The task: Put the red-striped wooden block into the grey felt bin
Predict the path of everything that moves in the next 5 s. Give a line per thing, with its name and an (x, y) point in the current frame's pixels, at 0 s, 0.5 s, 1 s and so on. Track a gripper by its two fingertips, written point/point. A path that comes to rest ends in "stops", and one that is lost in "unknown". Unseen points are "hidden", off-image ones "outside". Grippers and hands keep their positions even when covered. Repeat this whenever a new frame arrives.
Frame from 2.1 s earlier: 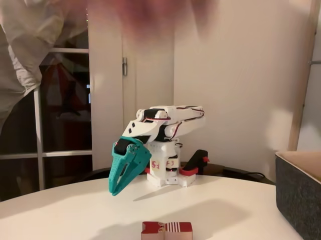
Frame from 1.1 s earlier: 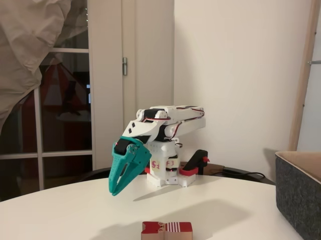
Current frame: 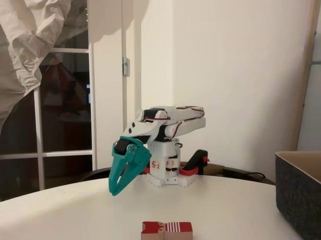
teal gripper: (111, 192)/(114, 195) (111, 192)/(114, 195) (111, 192)/(114, 195) (100, 170)/(103, 173) (131, 159)/(132, 161) (161, 149)/(162, 149) (168, 167)/(168, 165) (173, 192)/(172, 185) (174, 214)/(172, 202) (176, 233)/(173, 218) (175, 238)/(174, 228)

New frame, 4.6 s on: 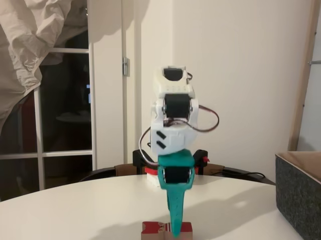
red-striped wooden block: (167, 233) (167, 233) (167, 233) (165, 226) (180, 205) (230, 181) (280, 158) (310, 143) hidden hidden hidden
teal gripper: (176, 236)/(174, 221) (175, 239)/(174, 229) (174, 239)/(174, 234) (170, 234)/(171, 226) (186, 212)/(185, 204) (238, 181)/(234, 180) (290, 150)/(283, 156) (320, 135)/(315, 150) (313, 132)/(303, 153) (263, 111)/(248, 132) (171, 112)/(177, 133)

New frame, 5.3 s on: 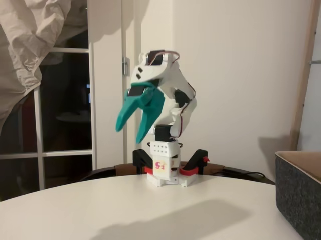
teal gripper: (118, 131)/(138, 143) (108, 163)/(123, 172) (110, 172)/(121, 178) (111, 181)/(118, 185) (112, 188)/(116, 190) stops

